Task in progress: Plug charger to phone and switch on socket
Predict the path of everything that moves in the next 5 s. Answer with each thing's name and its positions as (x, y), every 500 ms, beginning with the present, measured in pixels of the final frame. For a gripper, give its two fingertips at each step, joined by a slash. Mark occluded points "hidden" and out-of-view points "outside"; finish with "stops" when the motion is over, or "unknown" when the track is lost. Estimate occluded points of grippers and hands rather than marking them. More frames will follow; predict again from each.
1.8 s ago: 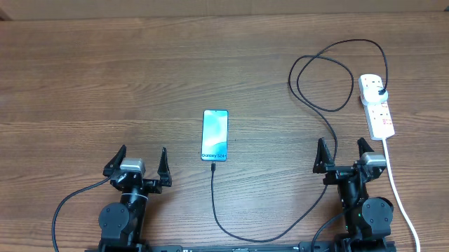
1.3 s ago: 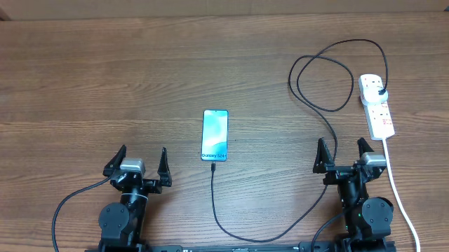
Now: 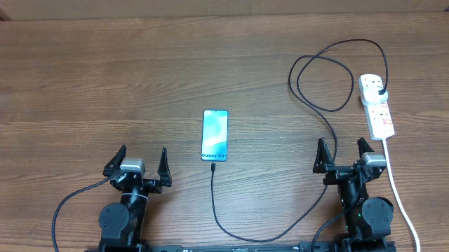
robot's left gripper: (126, 147)/(163, 149) (126, 147)/(163, 149) (126, 147)/(163, 149) (126, 147)/(163, 149) (126, 147)/(163, 149) (126, 147)/(163, 149) (126, 147)/(163, 149) (126, 147)/(163, 149) (128, 147)/(165, 150) (133, 151)/(170, 158) (123, 124)/(165, 129)

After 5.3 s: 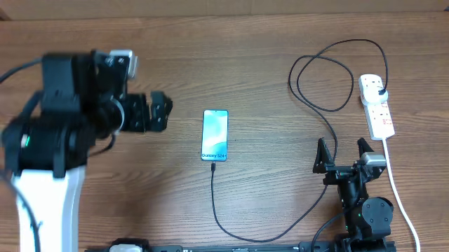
robot's left gripper: (131, 101)/(171, 102) (175, 104)/(175, 104) (195, 120)/(207, 119) (201, 133)/(232, 136) (198, 133)/(230, 135) (199, 133)/(230, 135) (199, 133)/(230, 135) (199, 133)/(230, 135) (199, 132)/(230, 134) (202, 127)/(233, 128) (203, 128)/(232, 131)

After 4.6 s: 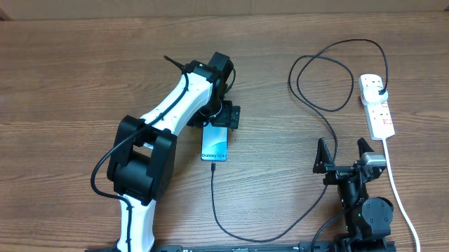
robot's left gripper: (203, 126)/(233, 127) (202, 129)/(231, 132) (199, 134)/(229, 136) (200, 133)/(227, 134) (201, 132)/(224, 132) (196, 134)/(223, 134) (195, 135)/(225, 134) (195, 135)/(224, 134) (196, 132)/(225, 131) stops

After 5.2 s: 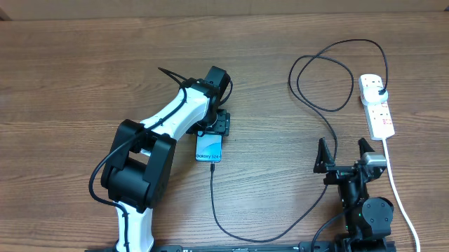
blue-screen smartphone: (210, 136) (209, 136) (209, 137) (213, 132) (216, 129) (220, 125) (224, 121) stops
robot's left gripper: (199, 131)/(222, 132) (199, 131)/(223, 132) (198, 132)/(223, 134) (200, 132)/(222, 131) (214, 125)/(230, 119) (218, 123)/(233, 119) (219, 117)/(234, 115) stops
robot's right gripper: (323, 141)/(360, 140) (325, 140)/(361, 140) (325, 140)/(361, 140) (325, 140)/(361, 140) (325, 140)/(361, 140) (325, 140)/(361, 140) (324, 141)/(360, 140) (315, 145)/(346, 144) (341, 131)/(379, 132) (295, 119)/(315, 119) (243, 133)/(263, 135)

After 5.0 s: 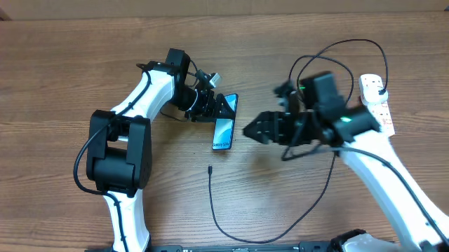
blue-screen smartphone: (225, 122) (225, 122) (228, 121) (230, 112) (230, 99) (231, 99) (228, 115) (226, 141) (230, 156) (236, 163) (241, 169)
robot's left gripper: (219, 119)/(233, 116) (219, 120)/(233, 116) (221, 120)/(235, 116) (232, 110)/(238, 105) (238, 105)/(239, 102) (239, 102)/(239, 102) (235, 113)/(235, 113) (231, 148)/(231, 148) (243, 166)/(243, 166) (252, 177)/(252, 177) (251, 178)/(251, 178)
robot's right gripper: (243, 133)/(263, 135) (217, 139)/(237, 141) (226, 139)/(227, 140) (235, 119)/(235, 119) (232, 120)/(232, 120) (232, 120)/(236, 122) (244, 112)/(258, 119) (265, 108)/(288, 118) stops

